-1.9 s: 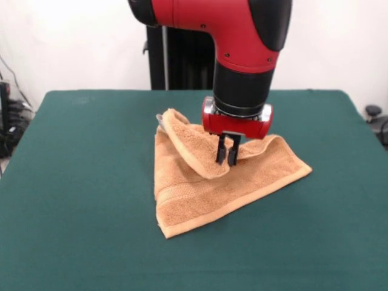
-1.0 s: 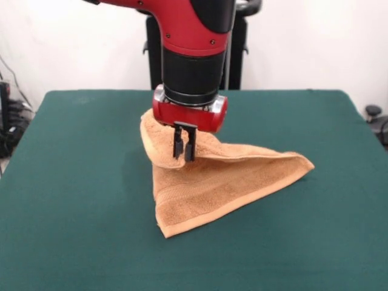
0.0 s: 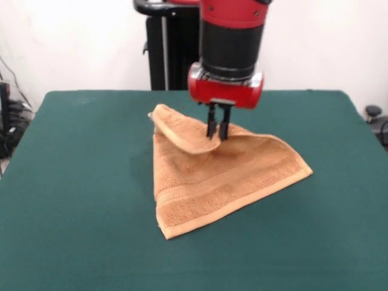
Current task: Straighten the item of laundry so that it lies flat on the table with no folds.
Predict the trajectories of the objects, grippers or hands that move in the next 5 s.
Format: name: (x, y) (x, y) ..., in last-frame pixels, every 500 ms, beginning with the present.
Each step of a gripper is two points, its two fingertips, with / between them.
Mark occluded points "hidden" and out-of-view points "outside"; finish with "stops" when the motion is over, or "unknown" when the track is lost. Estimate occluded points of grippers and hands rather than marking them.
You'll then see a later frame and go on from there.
orange towel: (214, 171) (221, 161) (221, 157) (222, 156) (221, 156) (221, 156) (217, 158) (213, 152) (211, 144) (209, 140) (210, 140)
gripper: (216, 141)/(216, 141) (248, 117)/(248, 117) (257, 105)/(257, 105) (261, 104)/(261, 104) (267, 105)/(267, 105) (264, 105)/(264, 105) (249, 103)/(249, 103) (215, 85)/(215, 85) (206, 69)/(206, 69) (212, 67)/(212, 67) (213, 67)/(213, 67)

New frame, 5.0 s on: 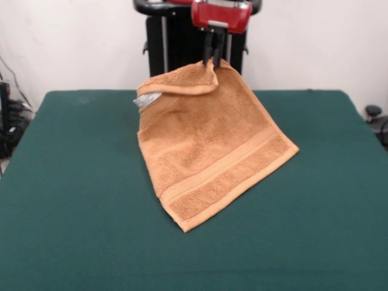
orange towel: (210, 140) (210, 140) (213, 133) (212, 151) (211, 159) stops
gripper: (213, 67)/(213, 67) (212, 66)/(212, 66) (219, 56)/(216, 55) (230, 57)/(209, 53) (220, 66)/(199, 62) (211, 102)/(191, 98) (205, 128)/(185, 123) (199, 141)/(178, 135) (191, 157)/(167, 150) (188, 161)/(163, 154) (187, 197)/(161, 190)

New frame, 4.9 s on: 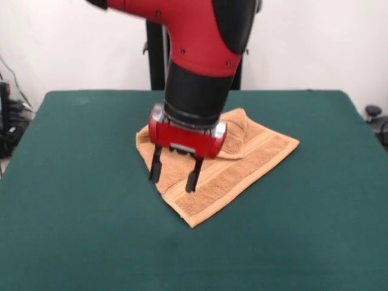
gripper: (187, 190)/(161, 183) (187, 227)/(163, 221) (185, 237)/(161, 231) (186, 237)/(161, 231) (188, 236)/(163, 231) (197, 236)/(172, 231) (235, 236)/(210, 233) (241, 239)/(215, 236) (240, 231)/(214, 228) (241, 210)/(216, 207) (228, 210)/(203, 206)

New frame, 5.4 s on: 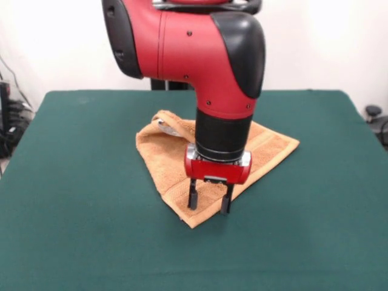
orange towel: (211, 159) (211, 159) (210, 161) (210, 161) (210, 161) (208, 156) (207, 147) (209, 135) (218, 121) (232, 105) (236, 94)
gripper: (223, 213)/(199, 209) (223, 216)/(199, 213) (211, 217)/(208, 217) (209, 218)/(209, 218) (209, 217)/(209, 217) (208, 202)/(208, 202) (205, 175)/(205, 175) (214, 141)/(214, 141) (230, 97)/(230, 97) (234, 43)/(234, 43) (223, 1)/(223, 1)

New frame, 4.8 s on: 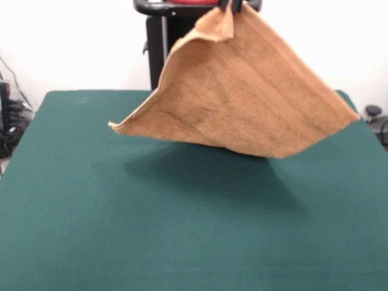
orange towel: (238, 95) (232, 96) (224, 111) (216, 134) (207, 164) (204, 196) (201, 198) (194, 202) (190, 208) (189, 212) (189, 214)
gripper: (227, 8)/(227, 8) outside (204, 22)/(204, 22) (199, 51)/(199, 51) (197, 94)/(197, 94) (197, 164)/(197, 164) (192, 201)/(192, 201) (172, 230)/(172, 230) (153, 271)/(153, 271) outside outside

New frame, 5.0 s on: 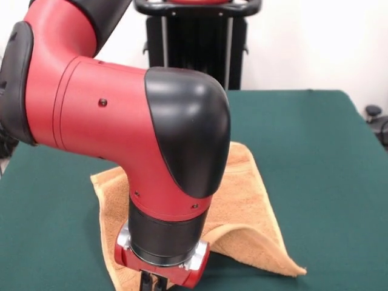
orange towel: (189, 214) (184, 222) (179, 233) (178, 236) stops
gripper: outside outside outside outside outside outside outside outside (113, 222)/(113, 222) (140, 219)/(140, 219) (180, 239)/(180, 239)

